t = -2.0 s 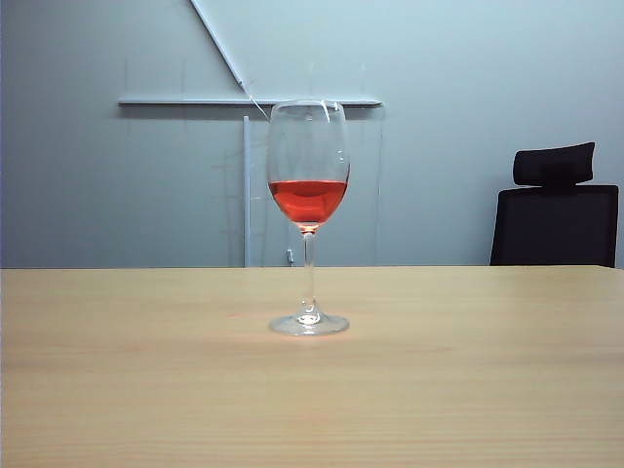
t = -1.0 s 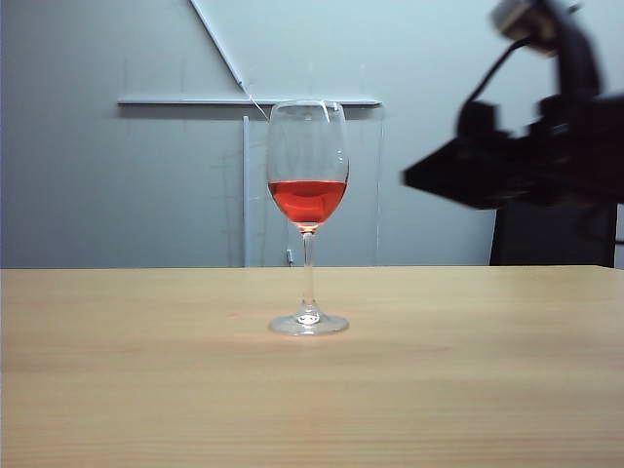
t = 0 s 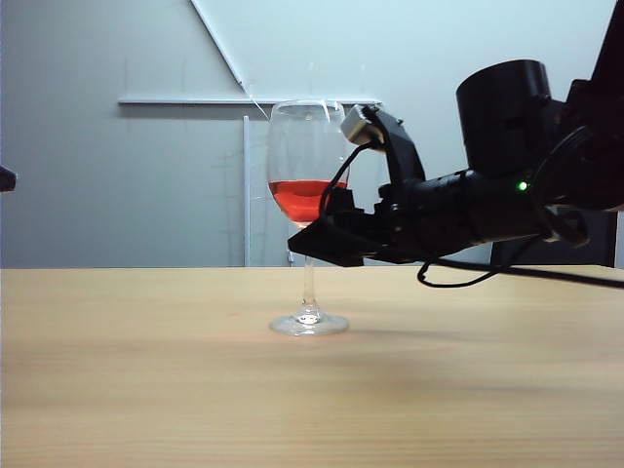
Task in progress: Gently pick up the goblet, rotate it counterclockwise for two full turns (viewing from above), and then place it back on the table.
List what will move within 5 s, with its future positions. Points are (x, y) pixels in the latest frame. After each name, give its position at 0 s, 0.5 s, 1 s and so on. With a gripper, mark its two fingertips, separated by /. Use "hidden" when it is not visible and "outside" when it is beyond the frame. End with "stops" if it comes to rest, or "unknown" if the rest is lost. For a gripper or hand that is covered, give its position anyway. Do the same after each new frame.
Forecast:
goblet with red liquid: (308, 210) (307, 210) (307, 210) (307, 210) (309, 209) (308, 207) (312, 181) (319, 147) (315, 150) (296, 137) (267, 103)
robot's left gripper: (12, 182)/(12, 182) (12, 183)/(12, 183) (12, 183)/(12, 183) (12, 183)/(12, 183) (12, 183)/(12, 183) (12, 184)/(12, 184) (12, 184)/(12, 184) (7, 153)/(7, 153) stops
robot's right gripper: (291, 245)/(328, 246) (278, 245)/(315, 246) (276, 246)/(313, 249) (280, 244)/(306, 246) (279, 235)/(296, 237) (286, 242)/(290, 242) (290, 238)/(294, 239) (306, 192)/(310, 194) (305, 196)/(309, 198) (281, 176)/(285, 178) (254, 149)/(257, 151)

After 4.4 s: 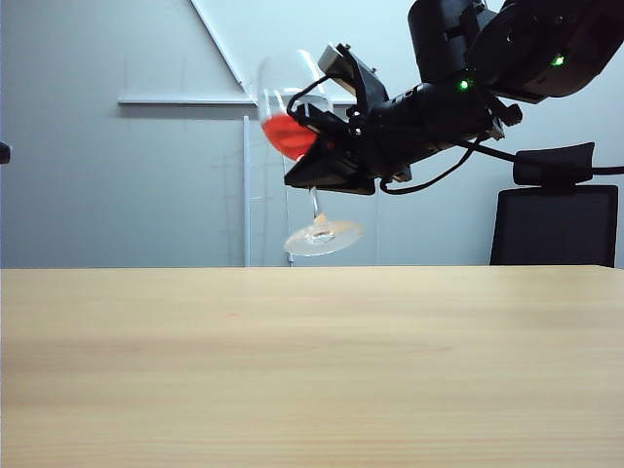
goblet with red liquid: (303, 146) (275, 112) (267, 68) (299, 43) (335, 55) (366, 73) (388, 99) (346, 124) (292, 94) (279, 18) (333, 61)
robot's right gripper: (288, 179)/(292, 181) (263, 162)/(266, 164) (238, 96)/(240, 99) (276, 67)/(277, 71) (302, 98)/(304, 102) (321, 104)/(324, 107) (377, 134)/(380, 136) (338, 168)/(342, 169) (266, 113)/(268, 116) (260, 10)/(262, 14) (314, 101)/(317, 104)

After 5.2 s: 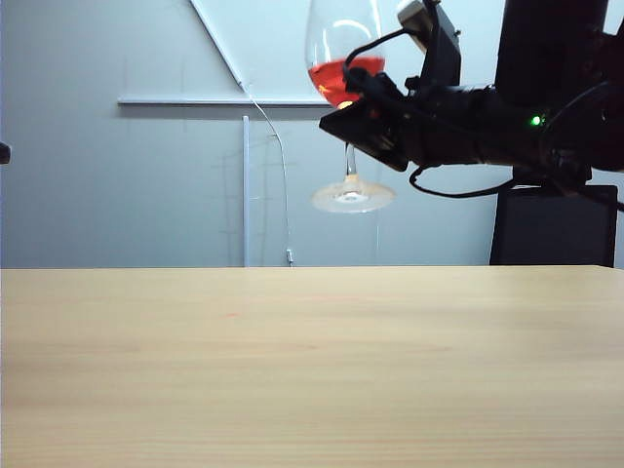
goblet with red liquid: (347, 86) (332, 163) (313, 197) (299, 205) (304, 208) (316, 205) (324, 204) (319, 204) (317, 206) (313, 208) (307, 208)
robot's right gripper: (325, 123)/(328, 125) (311, 201)/(314, 203) (305, 227)/(308, 228) (284, 233)/(287, 235) (289, 241)/(292, 242) (297, 250)/(300, 251) (300, 257)/(303, 258) (297, 260)/(299, 261) (295, 264)/(297, 264) (291, 271)/(294, 271) (292, 308)/(298, 308)

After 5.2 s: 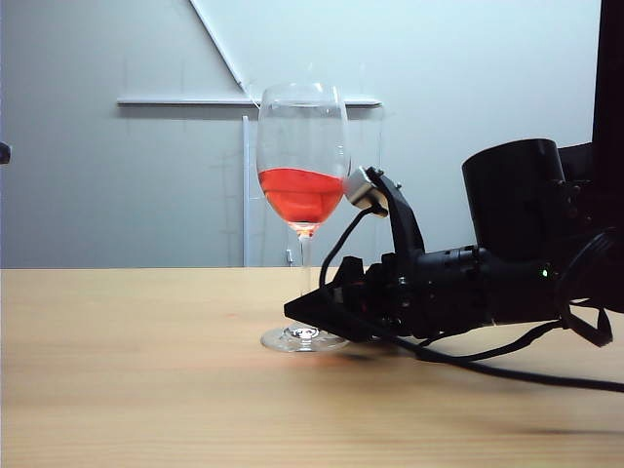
robot's left gripper: (7, 154)/(7, 154) (7, 154)/(7, 154) (7, 154)/(7, 154) (7, 154)/(7, 154) outside outside stops
robot's right gripper: (290, 317)/(305, 317) (288, 315)/(306, 315) (300, 311)/(321, 312) (345, 288)/(372, 290) (411, 173)/(411, 173) (513, 64)/(513, 64) (530, 78)/(531, 78) (531, 83)/(531, 83) outside outside outside

